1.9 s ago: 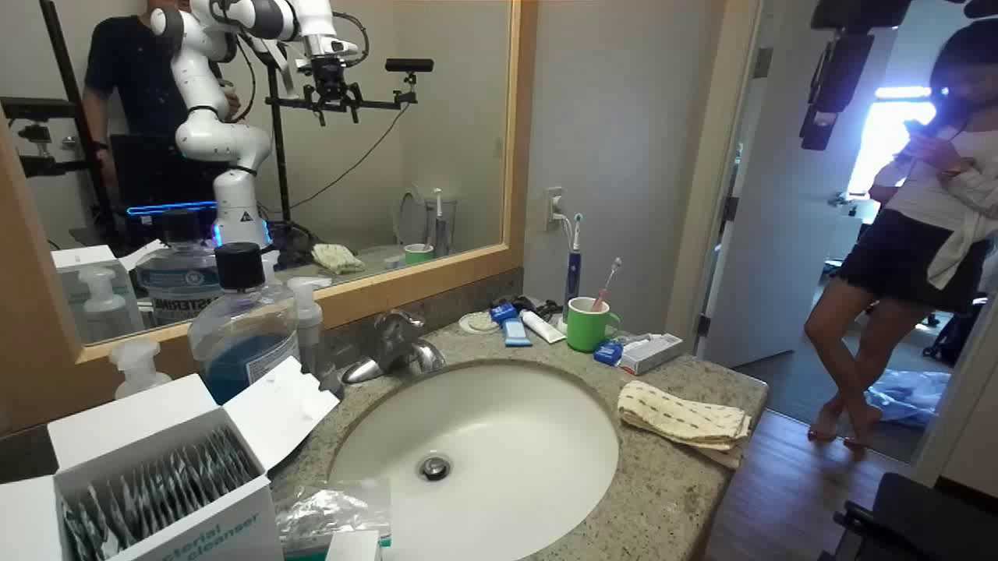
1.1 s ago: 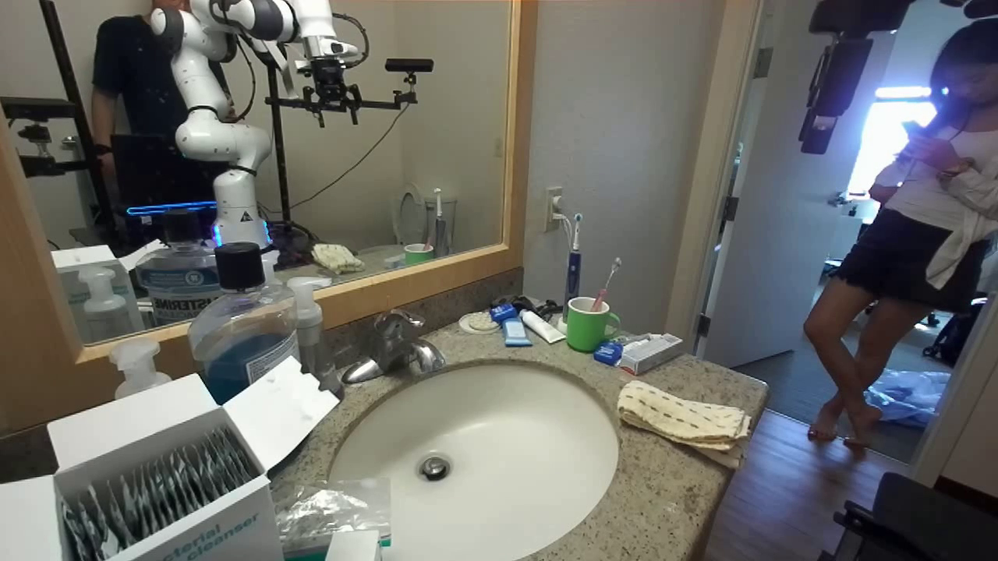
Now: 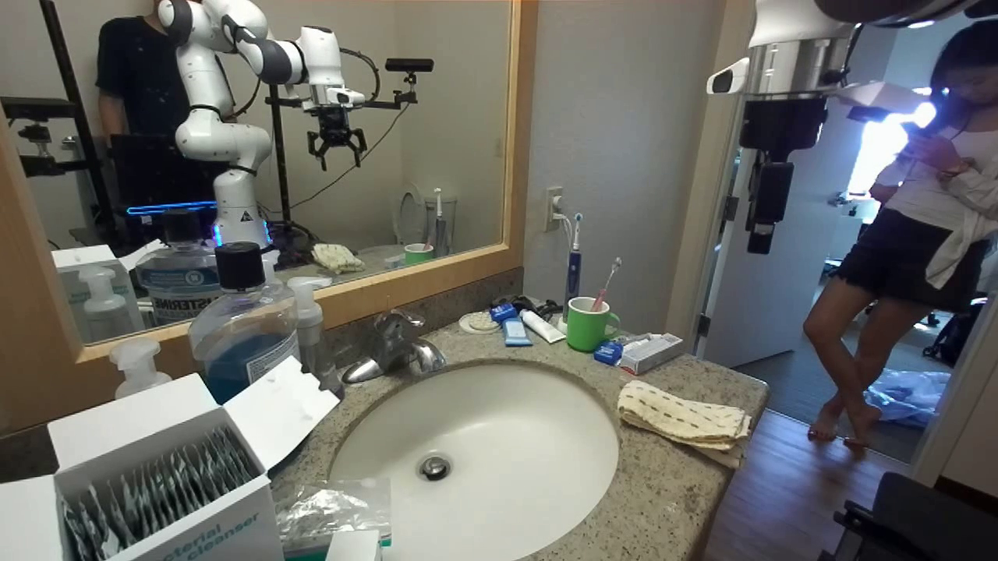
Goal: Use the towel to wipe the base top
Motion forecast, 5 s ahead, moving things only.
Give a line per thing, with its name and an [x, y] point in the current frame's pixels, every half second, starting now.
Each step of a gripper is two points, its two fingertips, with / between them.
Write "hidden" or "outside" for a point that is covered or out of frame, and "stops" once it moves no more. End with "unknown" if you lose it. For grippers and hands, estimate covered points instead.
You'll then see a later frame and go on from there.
gripper: [752, 231]/[756, 251] [746, 240]/[749, 262] [752, 278]/[757, 300] [756, 320]/[759, 344] [735, 343]/[738, 372] [729, 376]/[733, 412] [721, 393]/[725, 431] [708, 394]/[713, 433] [707, 392]/[712, 431] [688, 388]/[691, 427] [673, 393]/[676, 431]

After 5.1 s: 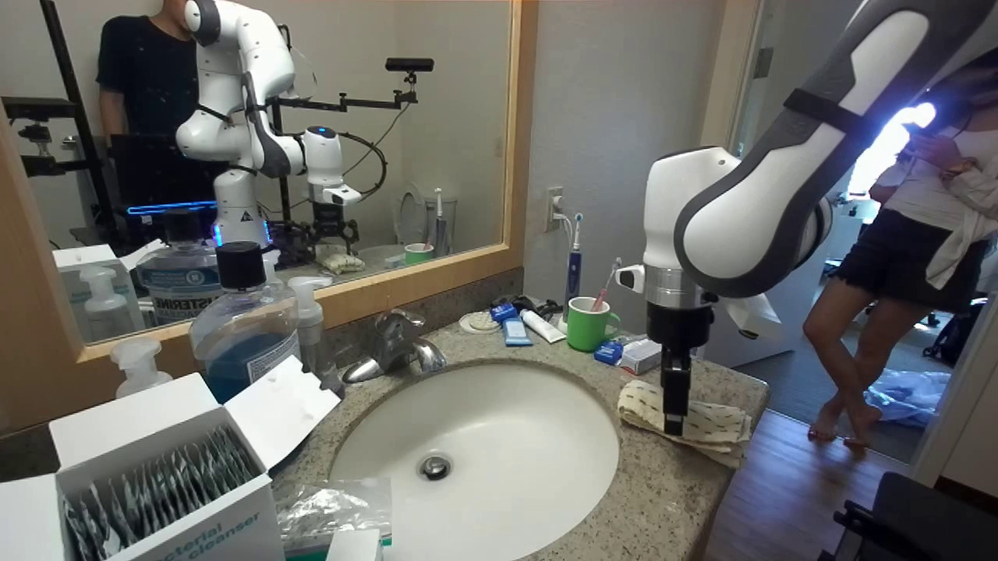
cream patterned towel: [683, 421] [683, 420] [682, 418] [685, 413] [688, 407] [695, 398] [702, 390] [708, 382] stops
gripper: [672, 395]/[674, 431] [672, 402]/[670, 415] [666, 409]/[665, 412] [669, 400]/[667, 403] [674, 396]/[673, 399] [684, 391]/[682, 393] [691, 378]/[690, 380] [694, 371]/[693, 373] stops

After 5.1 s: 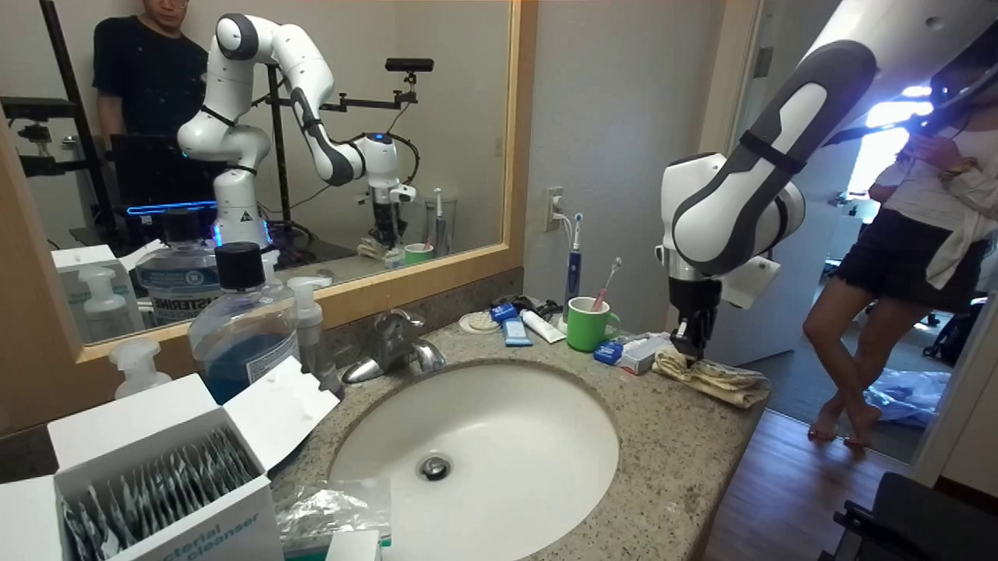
cream patterned towel: [713, 376] [717, 373] [716, 374] [712, 377] [709, 381] [709, 386] [708, 388] [701, 392] [695, 397] [692, 401] [691, 405]
gripper: [697, 366]/[695, 369] [705, 360]/[703, 362] [701, 363]/[699, 365] [697, 368]/[696, 370] [693, 371]/[692, 374] [694, 381]/[694, 384] [694, 381]/[693, 384] [681, 387]/[680, 389] [677, 391]/[676, 393] [676, 402]/[676, 405] [676, 406]/[675, 408]

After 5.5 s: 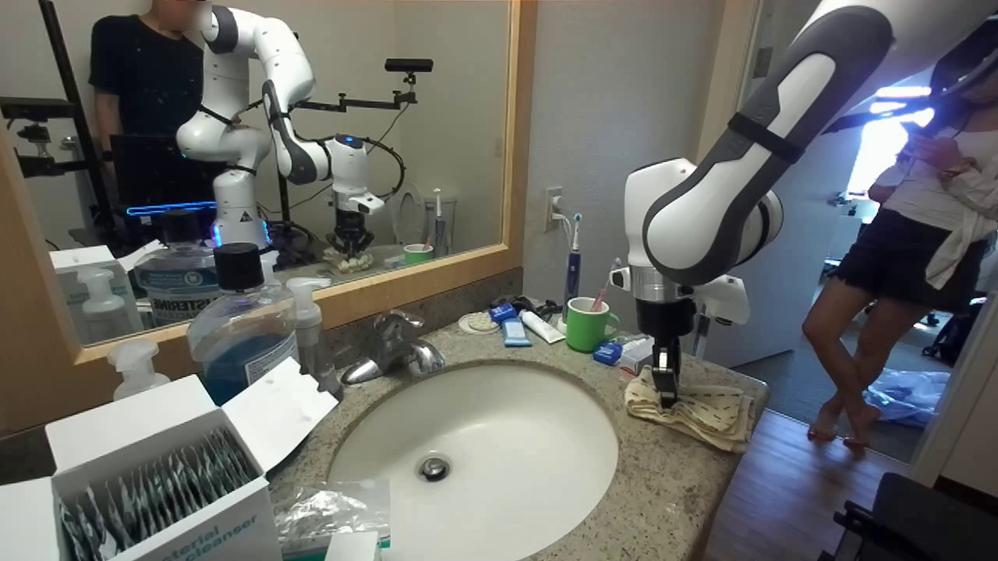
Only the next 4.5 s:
cream patterned towel: [689, 408] [678, 420] [675, 435] [677, 450] [677, 450] [672, 457] [671, 458] [677, 459] stops
gripper: [671, 405]/[671, 408] [658, 414]/[658, 417] [654, 430]/[654, 434] [653, 445]/[654, 449] [652, 444]/[653, 448] [647, 451]/[647, 455] [647, 452]/[647, 456] [655, 449]/[661, 479] [682, 443]/[697, 492] [695, 424]/[715, 475]

